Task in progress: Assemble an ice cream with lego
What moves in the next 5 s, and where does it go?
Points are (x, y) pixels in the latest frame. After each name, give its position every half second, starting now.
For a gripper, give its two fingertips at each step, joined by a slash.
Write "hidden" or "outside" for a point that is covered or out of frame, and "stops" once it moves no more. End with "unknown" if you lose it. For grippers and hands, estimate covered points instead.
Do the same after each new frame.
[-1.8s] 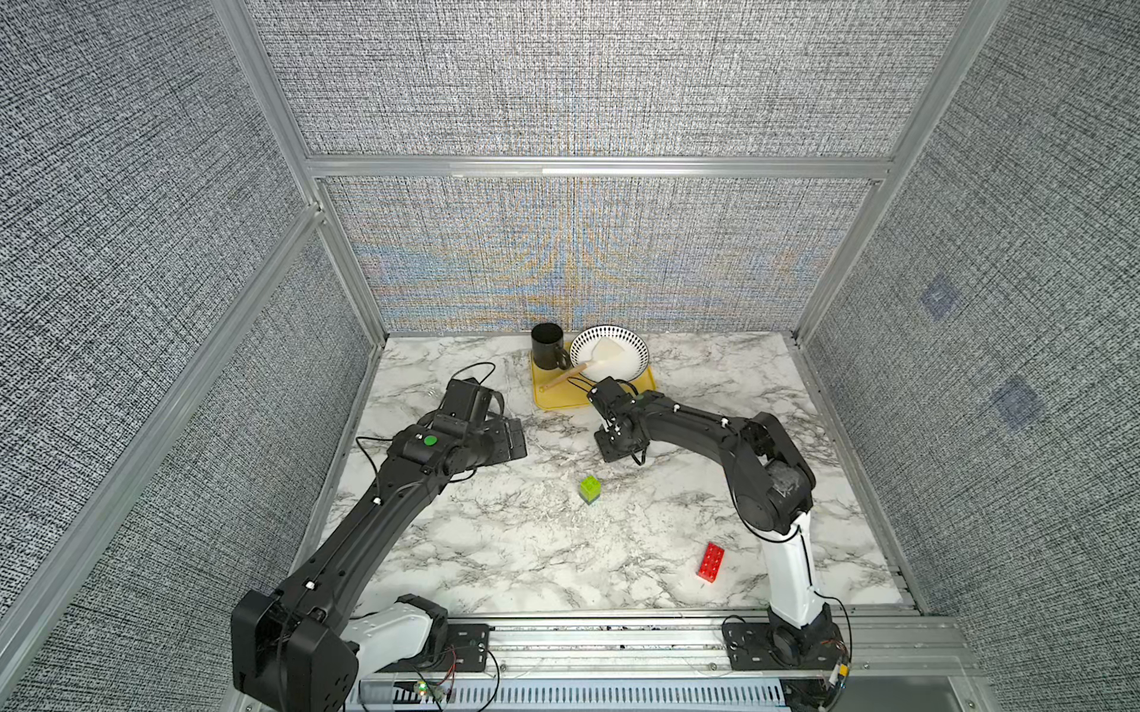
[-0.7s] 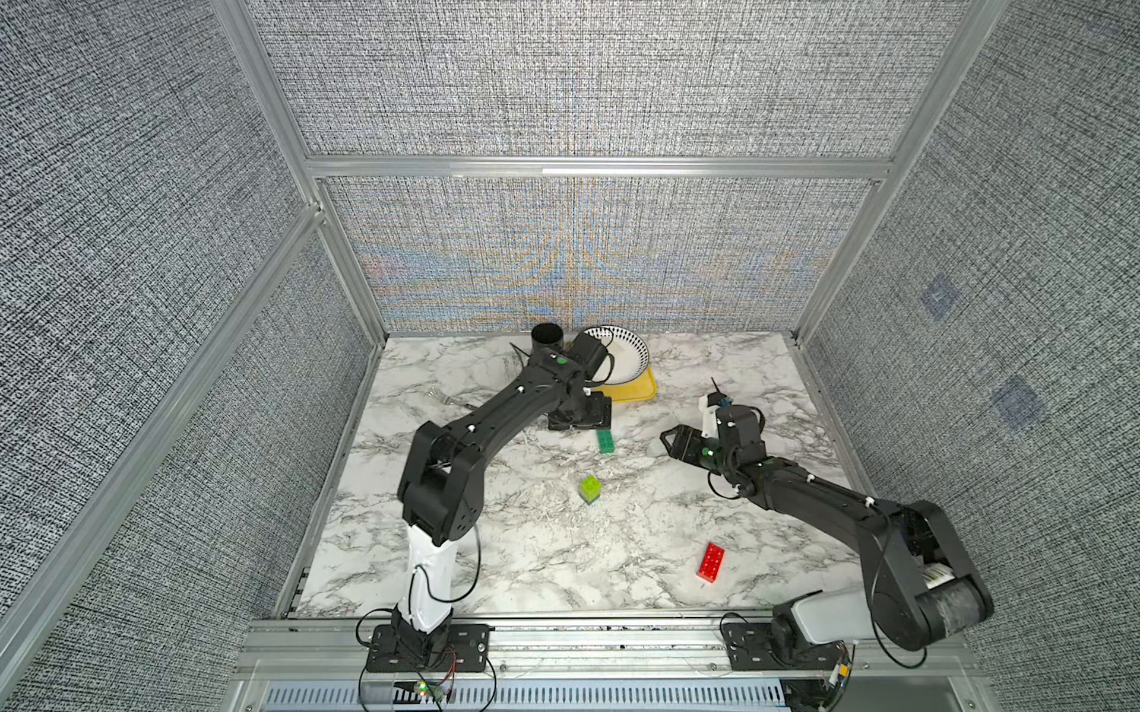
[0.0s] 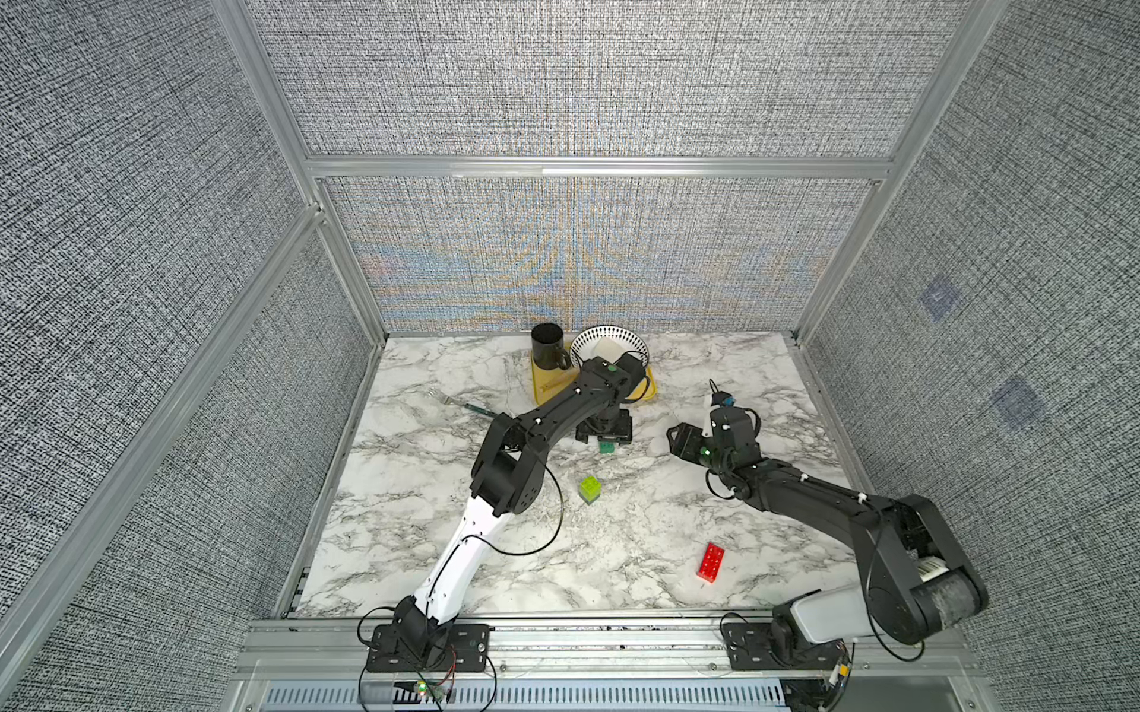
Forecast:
dark green lego brick: (604, 440) (604, 440) (603, 441) (598, 461) (590, 482) stops
robot's left gripper: (589, 441)/(620, 443) (598, 440)/(614, 441) (602, 430)/(615, 432) (588, 457)/(600, 464) (587, 475)/(598, 485) (583, 476)/(593, 486) (585, 479)/(596, 489) (584, 483)/(595, 494) (585, 484)/(596, 496) (585, 484)/(596, 495) (591, 457)/(627, 486)
robot's right gripper: (668, 431)/(692, 439) (666, 431)/(689, 438) (664, 432)/(686, 438) (644, 435)/(666, 438) (638, 436)/(659, 439) (636, 437)/(657, 440) (635, 437)/(656, 439) (634, 438)/(654, 440) (623, 441)/(642, 442) (620, 445)/(637, 448) (638, 438)/(657, 444)

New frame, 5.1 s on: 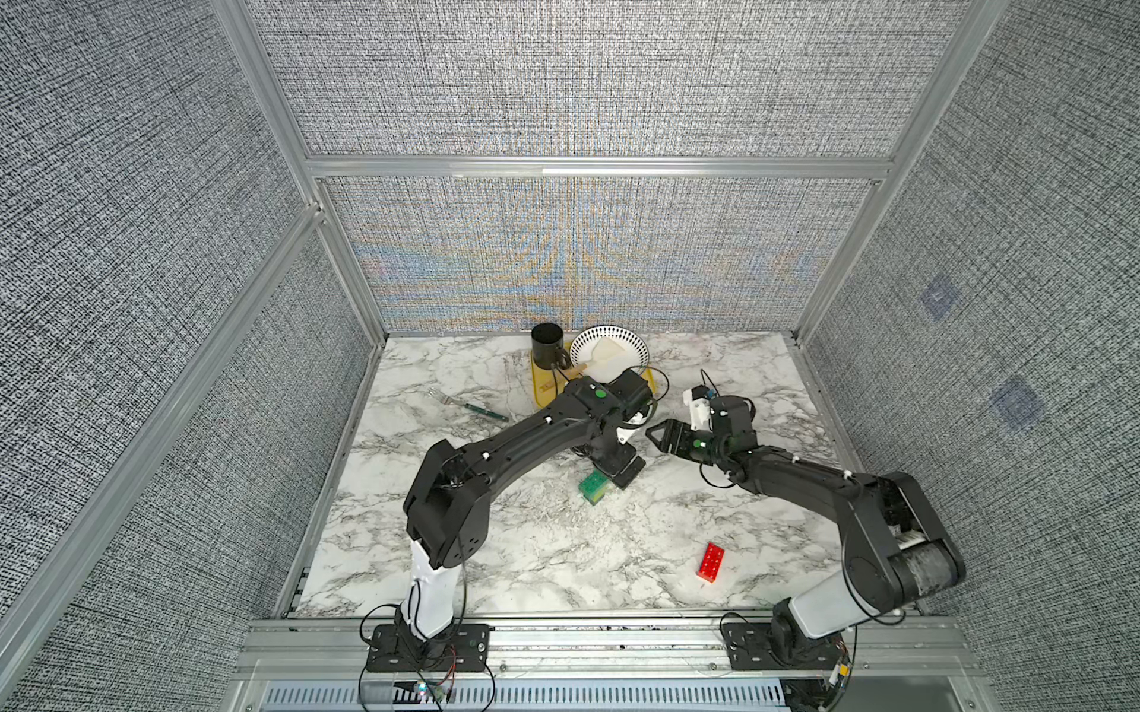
red lego brick: (711, 562) (711, 562) (711, 562) (706, 562) (665, 528) (643, 470) (627, 444) stops
robot's left gripper: (591, 452)/(627, 482) (518, 449)/(562, 475) (506, 450)/(553, 473) (498, 448)/(546, 469) (497, 447)/(545, 468) (494, 448)/(542, 468) (495, 446)/(543, 464) (554, 416)/(597, 425) (611, 431)/(648, 437) (613, 443)/(640, 448) (620, 445)/(631, 446)
robot's right gripper: (646, 432)/(668, 439) (681, 459)/(712, 473) (703, 527)/(739, 545) (688, 549)/(716, 563) (655, 516)/(667, 521) (639, 458)/(650, 462) (618, 434)/(636, 440) (645, 409)/(671, 422) (689, 430)/(713, 445) stops

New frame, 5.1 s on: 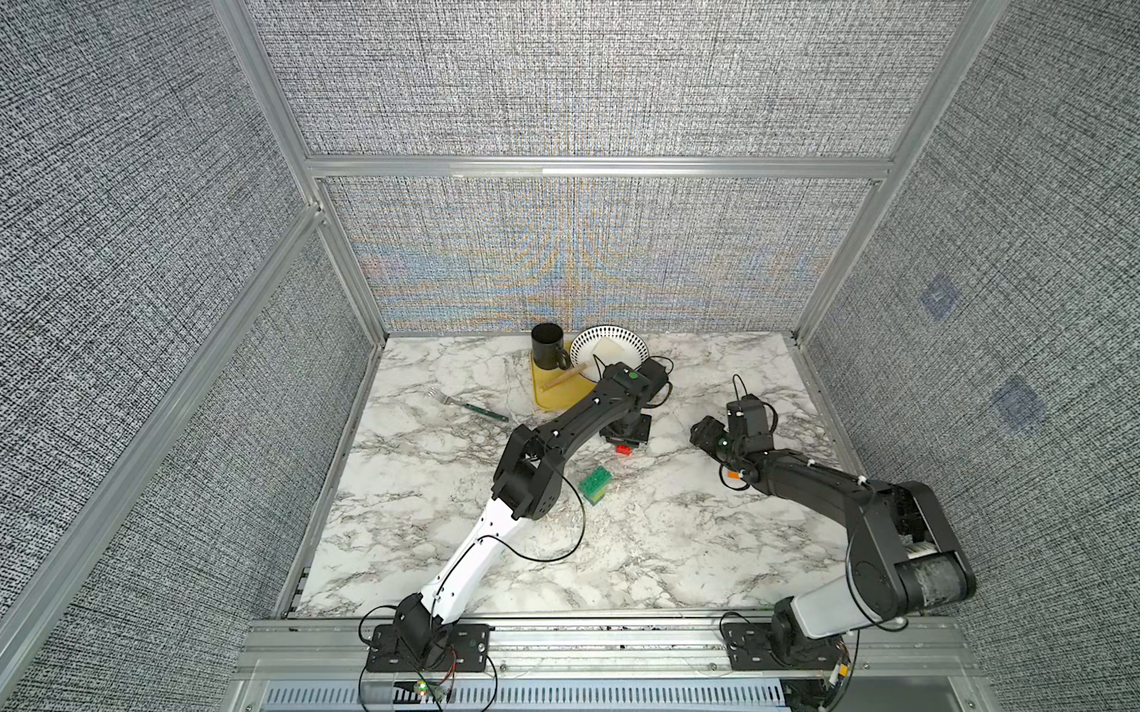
red lego brick: (623, 441) hidden (598, 472) stops
robot's left gripper: (621, 443)/(631, 445) (609, 429)/(622, 436) (583, 471)/(594, 482) (588, 468)/(599, 479) (583, 475)/(595, 485) stops
robot's right gripper: (693, 428)/(715, 443) (668, 426)/(691, 437) (634, 427)/(660, 435) (615, 429)/(637, 434) (607, 432)/(626, 436) (604, 435)/(624, 439) (607, 434)/(626, 439) (608, 436)/(627, 441) (608, 437)/(626, 443) (611, 464)/(625, 472) (604, 464)/(613, 470)

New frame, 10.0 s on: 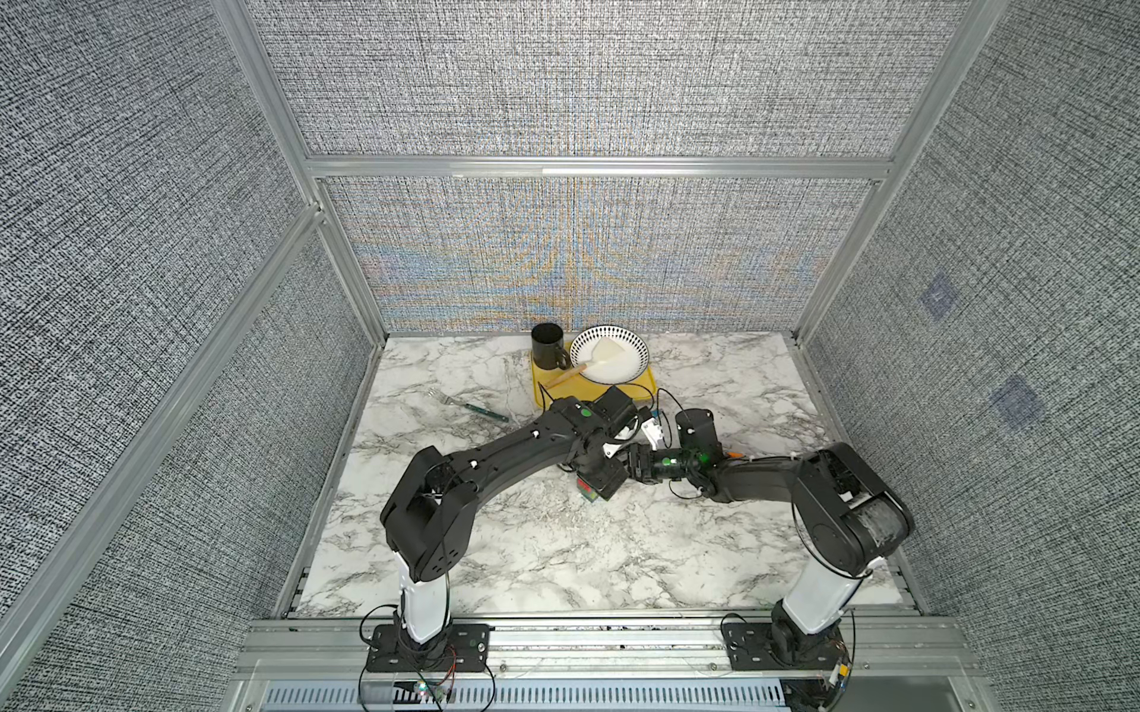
orange lego brick: (736, 465) hidden hidden hidden hidden (736, 465) (736, 465) (734, 465) (719, 478) (678, 511) (664, 519)
robot's left gripper: (581, 464)/(612, 490) (579, 454)/(592, 461) (596, 467)/(597, 468) (593, 478)/(594, 478) (593, 466)/(599, 469) (579, 431)/(619, 456) (515, 437)/(562, 462) stops
robot's right gripper: (600, 464)/(612, 469) (610, 452)/(624, 455) (632, 444)/(650, 450) (634, 445)/(651, 451) (635, 443)/(654, 448) (670, 416)/(702, 428) (724, 437)/(762, 454) (726, 460)/(754, 468) (716, 466)/(727, 469) (665, 510)/(678, 511) (641, 508)/(671, 515)

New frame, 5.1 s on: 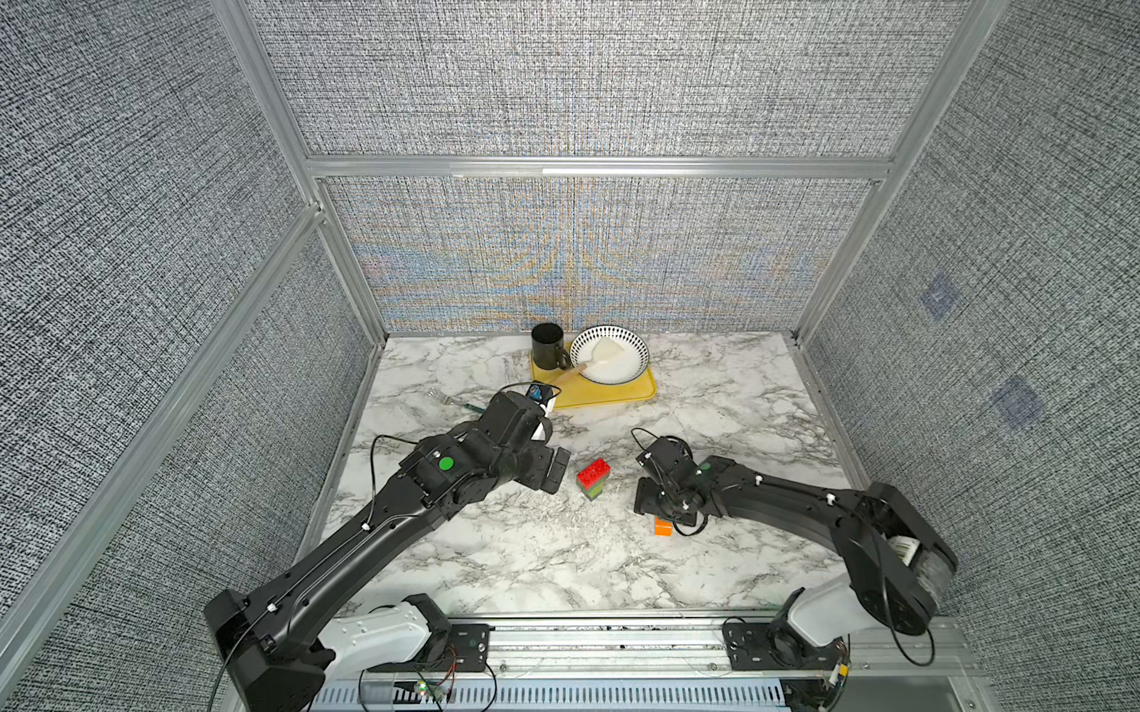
orange lego brick: (663, 520) (663, 520) (663, 520) (663, 520) (663, 521) hidden hidden hidden (593, 463) stops
robot's left gripper: (516, 438)/(565, 459) (535, 443)/(583, 465) (624, 488)/(675, 511) (641, 504)/(684, 519) (648, 514)/(676, 524) (660, 513)/(673, 518) (622, 458)/(635, 470) (591, 457)/(600, 470) (590, 453)/(600, 465) (587, 461)/(598, 472) (585, 464)/(597, 474)
robot's right gripper: (638, 503)/(671, 511) (679, 461)/(709, 475) (717, 446)/(743, 465) (735, 443)/(758, 466) (738, 441)/(760, 464) (737, 441)/(760, 463) (683, 431)/(708, 441) (633, 441)/(655, 443) (629, 442)/(650, 444) stops

